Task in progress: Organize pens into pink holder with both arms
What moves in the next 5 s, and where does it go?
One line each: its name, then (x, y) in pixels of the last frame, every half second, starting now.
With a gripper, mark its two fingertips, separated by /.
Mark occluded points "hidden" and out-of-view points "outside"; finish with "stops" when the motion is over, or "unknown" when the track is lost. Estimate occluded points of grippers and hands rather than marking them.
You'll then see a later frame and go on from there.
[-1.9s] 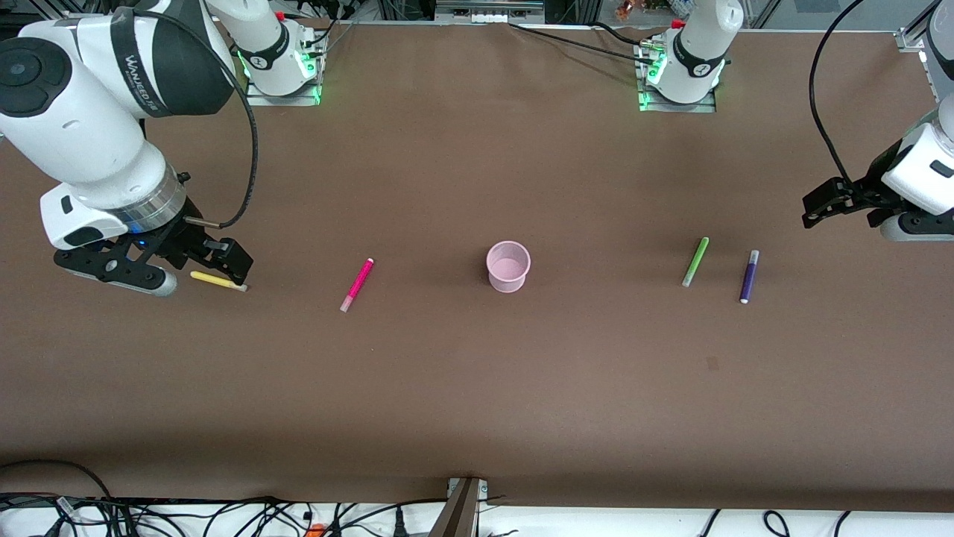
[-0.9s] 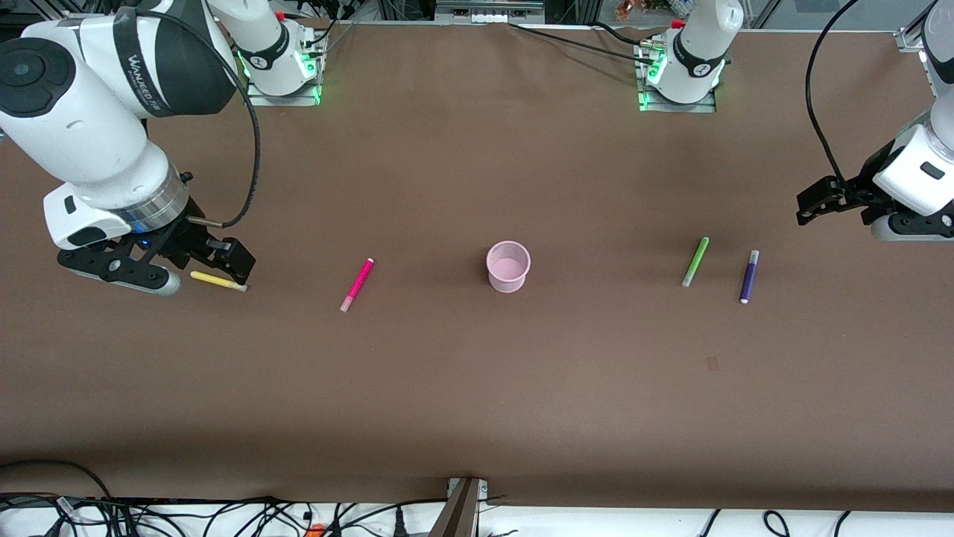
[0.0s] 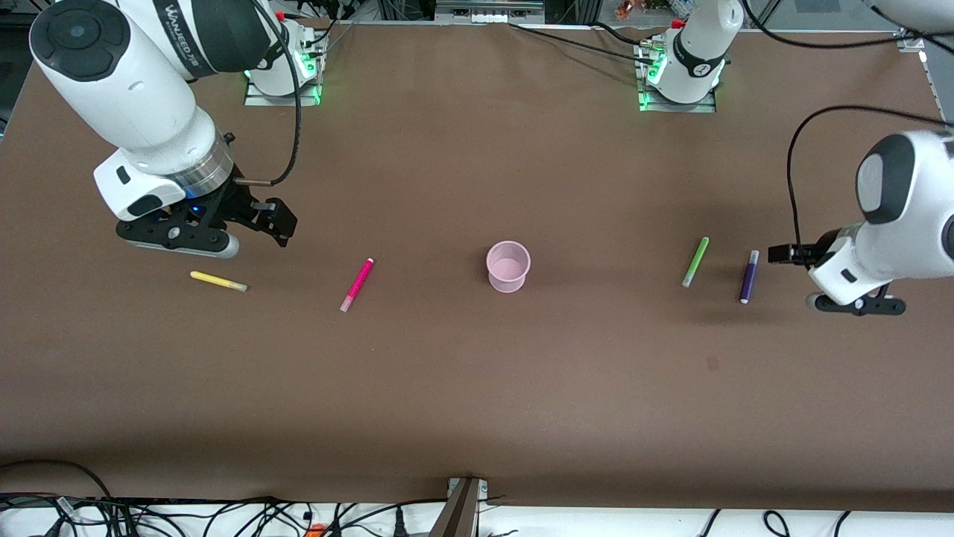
purple pen: (748, 276) (748, 276) (748, 276) (748, 276) (748, 276) (754, 281) (678, 281) (572, 285) (515, 286) (502, 282) (502, 274)
robot's left gripper: (773, 257)/(823, 259) (757, 298)/(800, 305) (726, 294)/(765, 302) (724, 291)/(755, 299) (738, 295)/(746, 298) (746, 304)/(754, 307) (671, 305)/(678, 309) (557, 300)/(564, 306) (490, 295)/(496, 302) (480, 276)/(485, 283) (477, 267)/(490, 286)
robot's right gripper: (225, 233)/(282, 242) (232, 219)/(291, 221) (145, 215)/(202, 211) (142, 188)/(198, 185) (145, 192)/(201, 188) (136, 192)/(194, 188) (173, 204)/(226, 201) (266, 239)/(312, 247) (308, 267)/(346, 280) (327, 266)/(360, 282) (344, 265)/(373, 280)

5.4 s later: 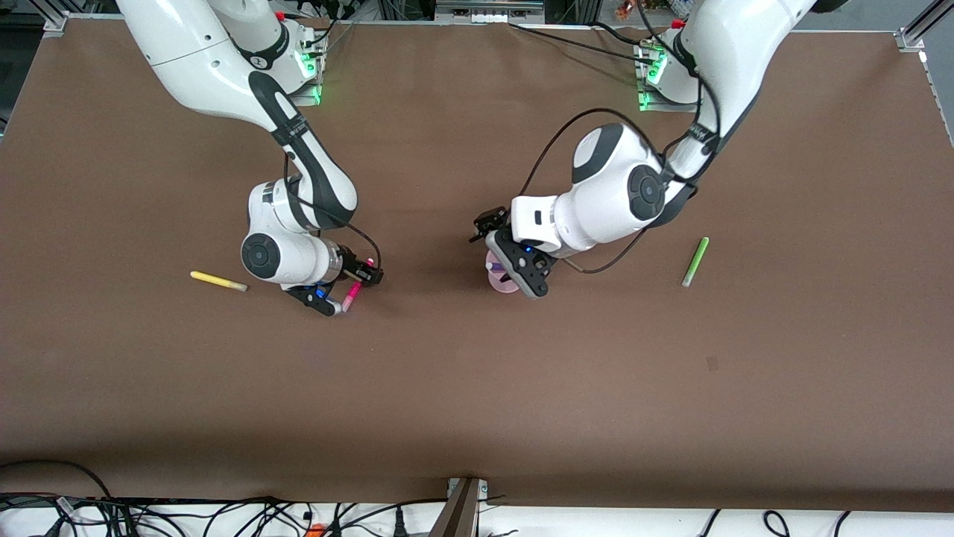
pink pen: (356, 285) (356, 285) (356, 285) (356, 285) (358, 285) (383, 272) (455, 239) (515, 232) (526, 252) (529, 261) (530, 263)
robot's left gripper: (474, 238)/(502, 275) (586, 237)/(621, 268) (728, 227)/(776, 248) (804, 178)/(868, 188) (831, 187)/(898, 191) (821, 178)/(887, 183) (806, 187)/(871, 191) stops
robot's right gripper: (353, 259)/(378, 273) (363, 256)/(383, 267) (362, 257)/(381, 268) (362, 260)/(376, 268) (366, 262)/(372, 266) (392, 248)/(397, 253) (470, 214)/(474, 220) (549, 205)/(552, 213) (548, 237)/(550, 244) (552, 245)/(554, 252) (554, 246)/(556, 253)

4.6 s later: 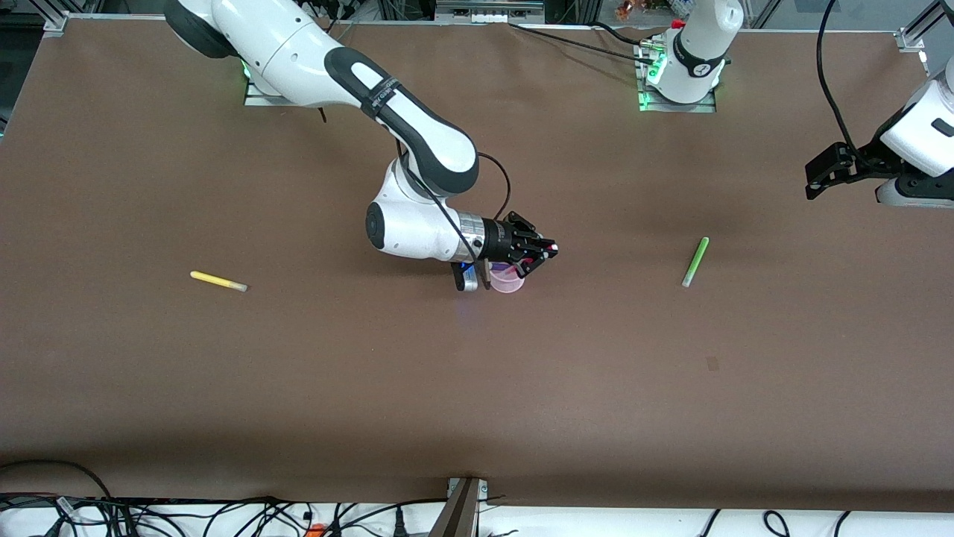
robot's right gripper: (552, 246)/(554, 253) (555, 246)/(558, 253) (554, 249)/(556, 256) (550, 249)/(552, 256) (546, 251)/(548, 258) (543, 252)/(545, 259) (539, 251)/(541, 261) (534, 252)/(538, 266) (496, 238)/(513, 274) (418, 230)/(448, 256) (309, 205)/(350, 218)

